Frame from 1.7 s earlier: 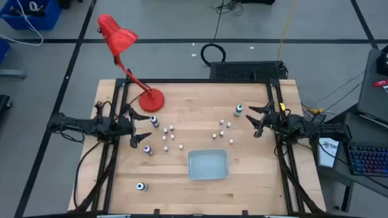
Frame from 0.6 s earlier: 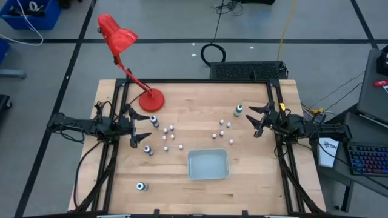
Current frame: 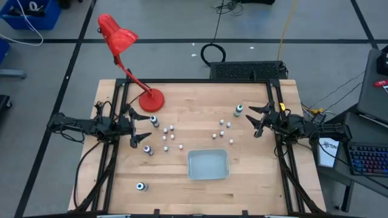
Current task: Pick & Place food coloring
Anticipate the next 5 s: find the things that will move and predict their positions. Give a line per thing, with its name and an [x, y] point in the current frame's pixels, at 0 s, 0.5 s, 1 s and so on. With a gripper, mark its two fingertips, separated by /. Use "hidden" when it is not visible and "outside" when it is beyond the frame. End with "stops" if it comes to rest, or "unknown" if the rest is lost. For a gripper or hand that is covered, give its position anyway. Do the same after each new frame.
robot's right gripper: [246, 114]/[250, 106] [246, 114]/[250, 106] [246, 114]/[250, 106] [248, 112]/[249, 107] [247, 128]/[246, 120] [237, 134]/[238, 127] [232, 141]/[233, 134] [230, 142]/[232, 135] [229, 143]/[231, 136] stops

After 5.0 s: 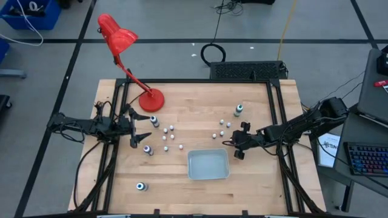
small white-capped food coloring bottle: [231, 142] [229, 140] hidden hidden hidden hidden hidden [195, 161] stops
robot's right gripper: [229, 141]/[230, 138] [227, 140]/[228, 138] [210, 155]/[210, 153] [192, 161]/[192, 159] [194, 161]/[194, 159] [195, 163]/[195, 161] [194, 166]/[194, 158] [208, 153]/[209, 145] [224, 137]/[226, 130] [223, 134]/[225, 128] [220, 134]/[222, 128]

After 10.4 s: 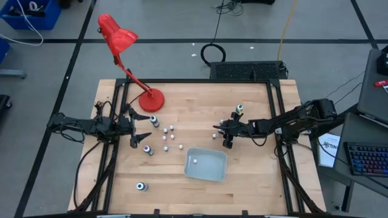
small white-capped food coloring bottle: [220, 131] [220, 131] [220, 131] [219, 131] [216, 132] [209, 147] [198, 169] hidden hidden hidden hidden
robot's right gripper: [218, 130]/[220, 125] [219, 130]/[220, 126] [219, 130]/[220, 126] [219, 128]/[219, 127] [217, 128]/[218, 127] [211, 148]/[211, 147] [196, 171]/[196, 169] stops

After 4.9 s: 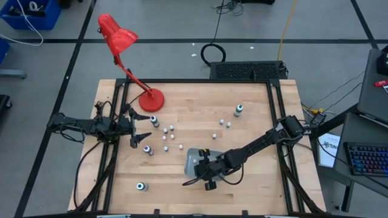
robot's right gripper: [197, 172]/[196, 169] [200, 170]/[199, 165] [226, 135]/[228, 130] [230, 128]/[233, 122] [228, 127]/[230, 121] [227, 125]/[230, 120] [227, 124]/[230, 119] [226, 124]/[228, 119] stops

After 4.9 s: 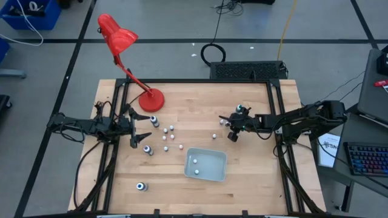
small white-capped food coloring bottle: [227, 124] [224, 124] [218, 140] [205, 162] hidden hidden hidden hidden hidden hidden [198, 166]
robot's right gripper: [226, 122]/[227, 120] [224, 123]/[224, 122] [218, 139]/[218, 138] [201, 166]/[201, 164] [198, 166]/[198, 164] [197, 167]/[197, 165] [197, 165]/[197, 163] [197, 167]/[197, 163] [202, 162]/[202, 157] [219, 135]/[220, 131] [224, 125]/[226, 120]

